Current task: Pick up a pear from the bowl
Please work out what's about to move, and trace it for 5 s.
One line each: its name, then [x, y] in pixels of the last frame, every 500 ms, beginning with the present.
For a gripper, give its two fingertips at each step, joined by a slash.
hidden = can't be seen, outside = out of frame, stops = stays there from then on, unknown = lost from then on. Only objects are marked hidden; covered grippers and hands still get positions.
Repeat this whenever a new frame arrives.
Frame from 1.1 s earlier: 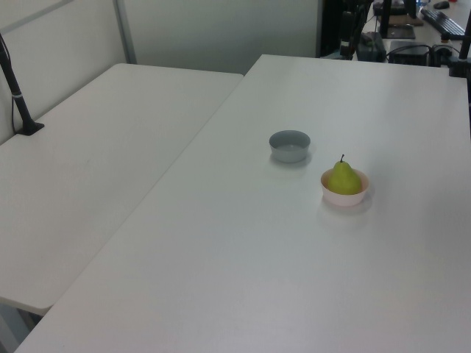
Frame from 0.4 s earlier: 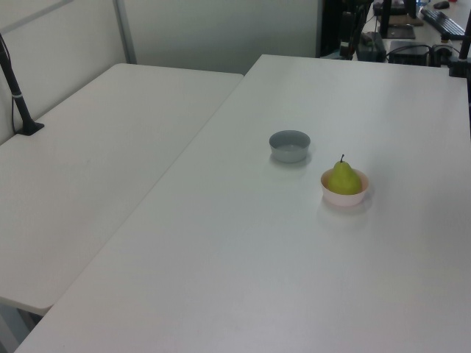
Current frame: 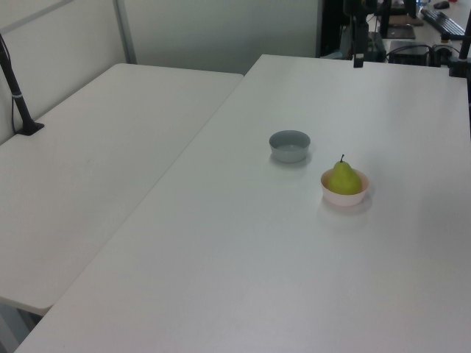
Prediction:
green pear: [344, 181] [344, 181] [344, 181] [343, 181] [344, 178] [344, 154] [350, 91] [369, 68] [359, 98] [357, 115] [357, 115]
gripper: [354, 55]/[356, 67] [352, 113]/[354, 129] [350, 155]/[349, 174] [343, 171]/[342, 184] [342, 171]/[341, 183] [342, 149]/[341, 161] [347, 79]/[346, 88] [369, 60]/[369, 69] [359, 90]/[358, 99] [358, 108]/[355, 117] [360, 106]/[356, 119]

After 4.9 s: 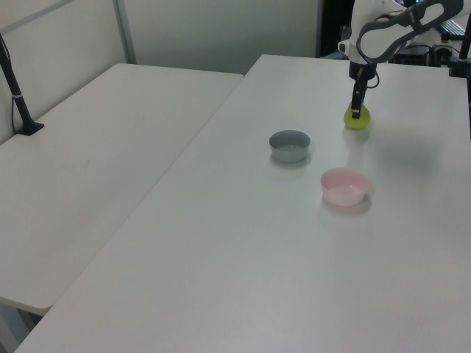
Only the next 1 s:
gripper: [359, 108]/[356, 118] [359, 97]/[353, 112] [364, 63]/[355, 76]

